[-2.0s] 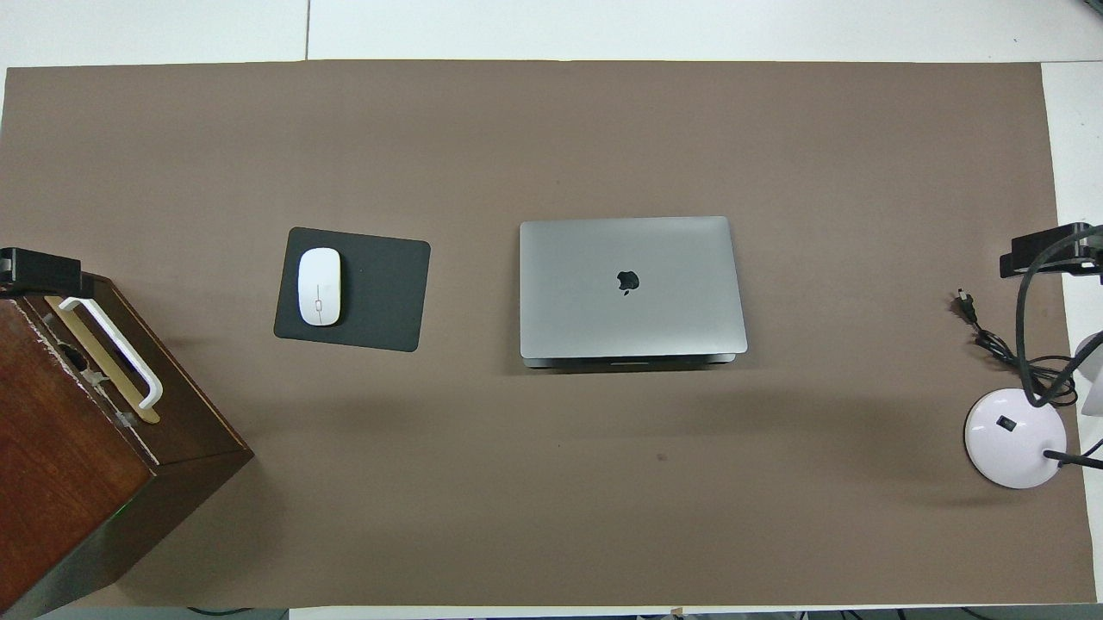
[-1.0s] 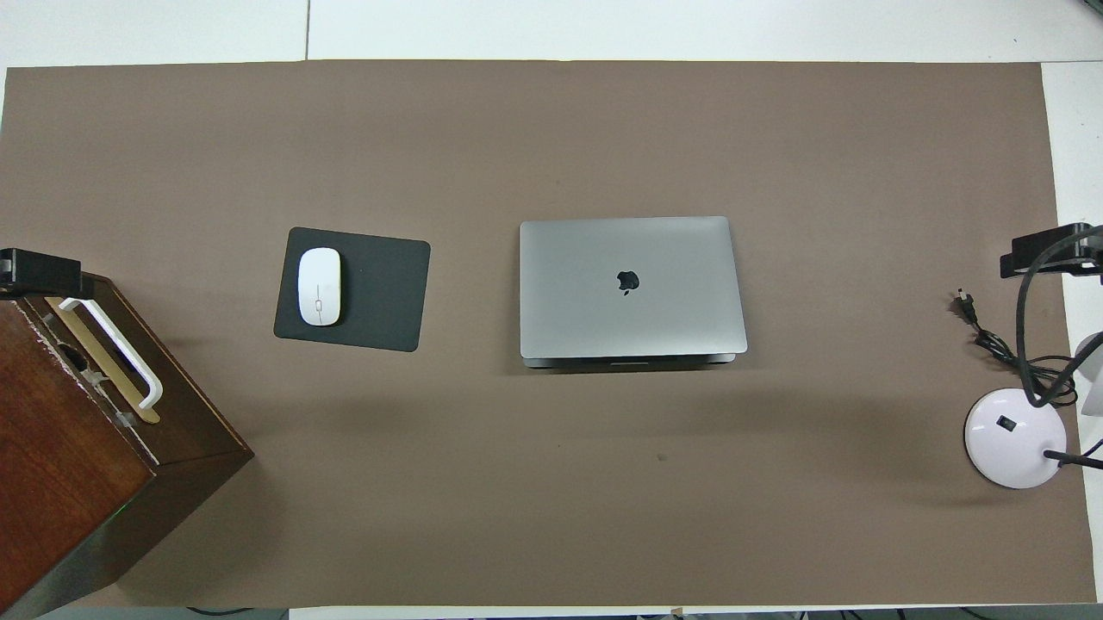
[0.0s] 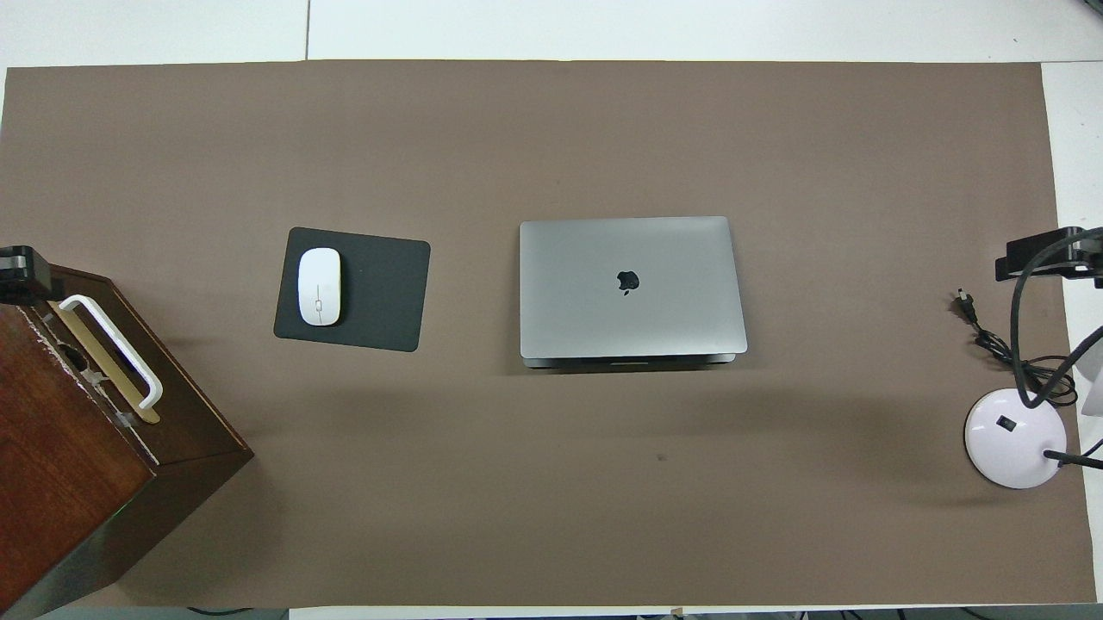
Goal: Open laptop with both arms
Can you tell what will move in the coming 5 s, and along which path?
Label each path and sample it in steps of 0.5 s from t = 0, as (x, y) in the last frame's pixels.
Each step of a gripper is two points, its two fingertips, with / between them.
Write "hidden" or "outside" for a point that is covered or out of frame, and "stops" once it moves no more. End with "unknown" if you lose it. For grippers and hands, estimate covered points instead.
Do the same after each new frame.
robot's left gripper: (57, 288)/(23, 294) (39, 279)/(38, 280) (29, 245)/(28, 246) (50, 236)/(49, 236) (142, 258)/(142, 258) (242, 308)/(241, 307) (306, 330)/(305, 330) (387, 348)/(387, 348) (442, 368)/(441, 368) (489, 384)/(489, 384) (524, 413)/(524, 413)
robot's right gripper: (1097, 275)/(1004, 269) (1097, 275)/(1004, 269) (1097, 272)/(1005, 272) (1097, 272)/(1005, 272) (1098, 272)/(1005, 272) (1099, 265)/(1006, 264) (1088, 244)/(996, 243) (975, 235)/(900, 222) (831, 227)/(777, 189) (720, 252)/(682, 205) (647, 301)/(615, 256)

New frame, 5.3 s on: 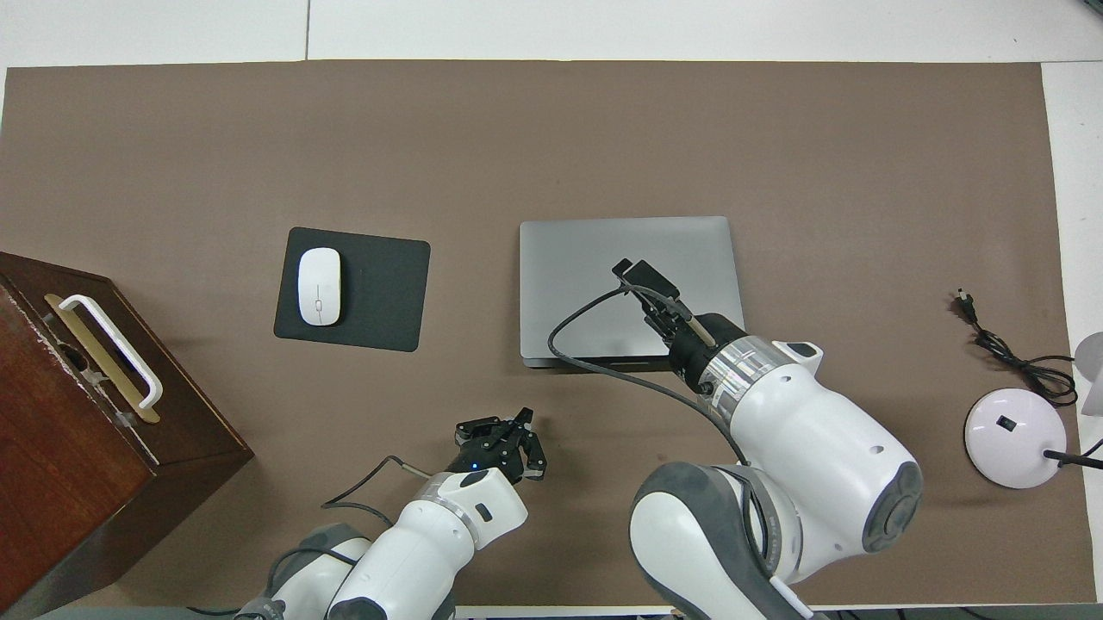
robot's left gripper: (530, 411)/(529, 411) (544, 393)/(543, 393) (537, 378)/(537, 378) (537, 361)/(537, 360) (534, 354)/(533, 354) (536, 351)/(535, 351) (535, 348)/(534, 347) (530, 343)/(530, 343) stops
robot's right gripper: (649, 313)/(620, 268) (635, 339)/(613, 292) (634, 360)/(624, 308) (642, 366)/(638, 313) (646, 374)/(640, 322) (644, 374)/(637, 322) (641, 360)/(633, 308) (641, 356)/(634, 303) (636, 342)/(629, 289) (625, 322)/(618, 268) (612, 311)/(606, 257)

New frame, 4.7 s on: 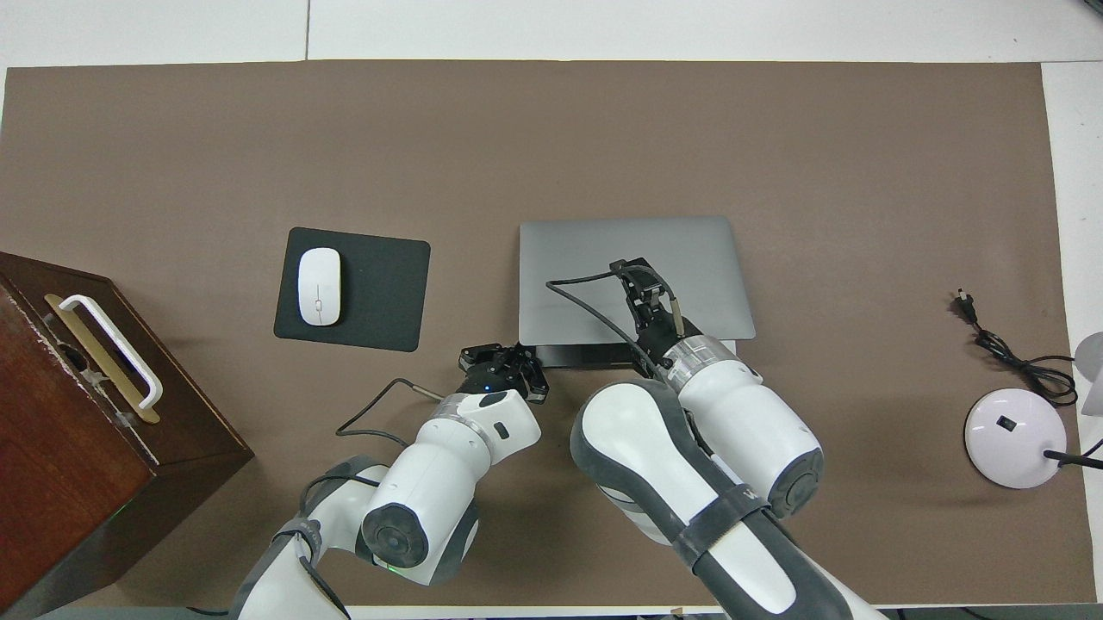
robot's right gripper: (622, 320)/(615, 266) (611, 305)/(605, 249) (611, 299)/(603, 243) (620, 287)/(611, 231) (618, 285)/(609, 228) (618, 295)/(596, 238) (635, 273)/(606, 216) (651, 257)/(618, 201) (659, 243)/(621, 190) (672, 222)/(635, 175) (683, 209)/(644, 162)

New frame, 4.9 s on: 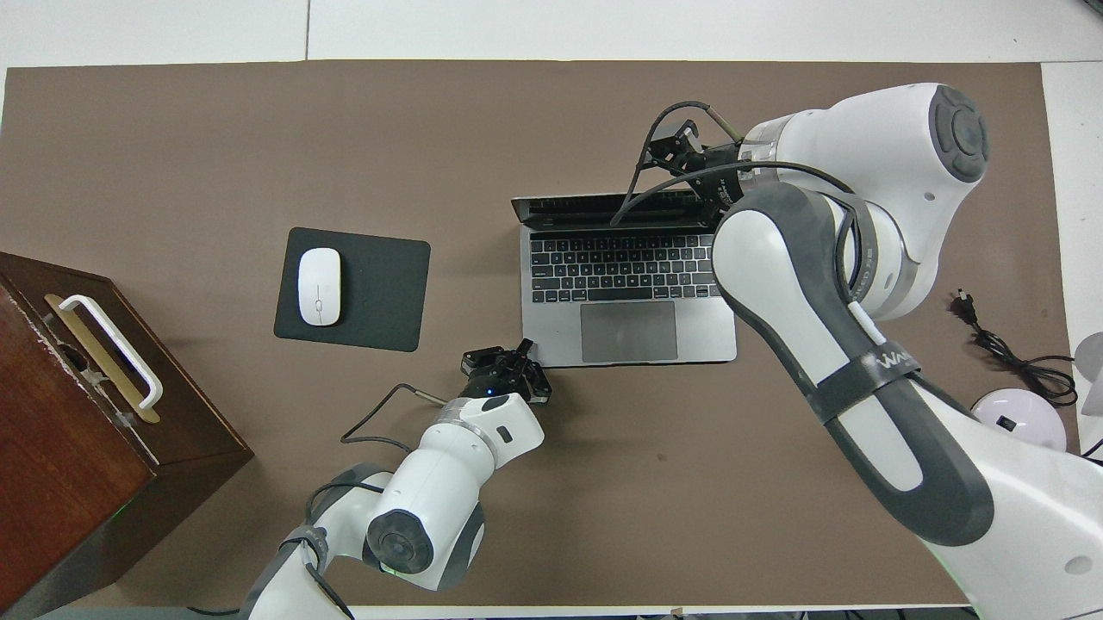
robot's left gripper: (529, 342)/(529, 341) (529, 342)/(529, 341) (529, 342)/(529, 341) (529, 342)/(529, 341) (529, 342)/(529, 341) (529, 342)/(529, 341) (529, 342)/(529, 341) (533, 337)/(533, 336) (533, 321)/(533, 321) (501, 308)/(501, 307) (450, 302)/(449, 302)
robot's right gripper: (682, 211)/(643, 163) (691, 207)/(648, 157) (693, 205)/(649, 154) (702, 198)/(658, 148) (703, 195)/(659, 146) (708, 196)/(662, 148) (706, 199)/(658, 151) (718, 200)/(667, 154) (740, 196)/(685, 149) (775, 199)/(716, 152) (817, 210)/(749, 171)

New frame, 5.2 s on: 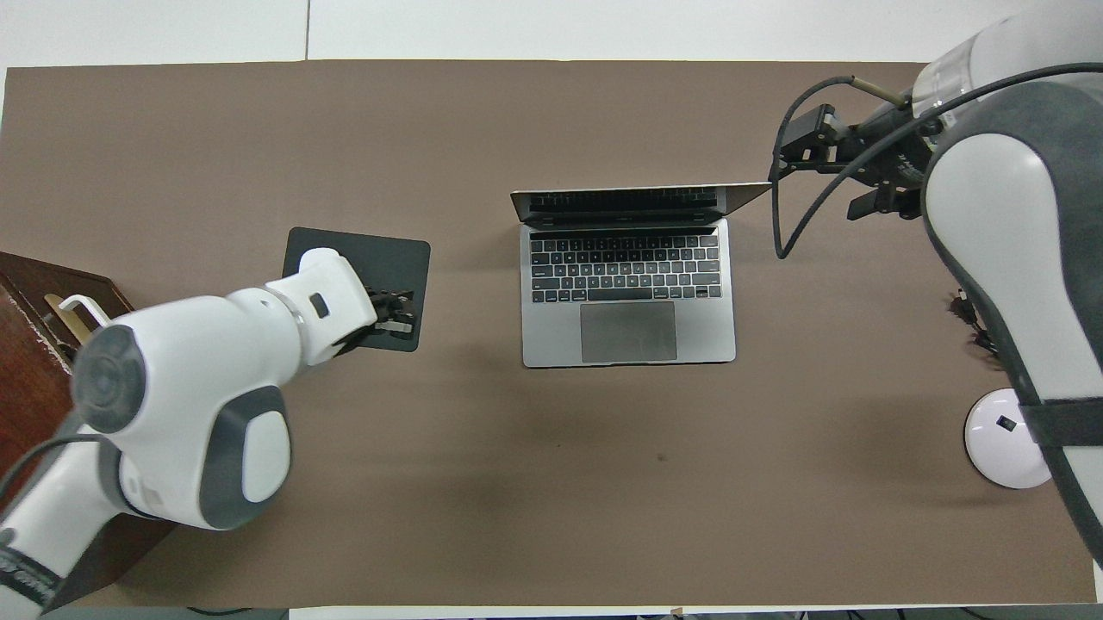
robot's left gripper: (405, 292)/(404, 292) (269, 283)/(268, 283) (136, 303)/(135, 303) (16, 309)/(15, 309) (9, 295)/outside (41, 250)/outside (85, 235)/outside (81, 235)/outside (63, 238)/outside (64, 251)/outside (73, 283)/outside
robot's right gripper: (853, 207)/(780, 174) (992, 207)/(898, 205) outside/(1015, 247) outside/(1036, 290) outside/(1023, 291) outside/(1020, 275) outside/(1025, 261) outside/(1025, 256) outside/(1014, 256) stops

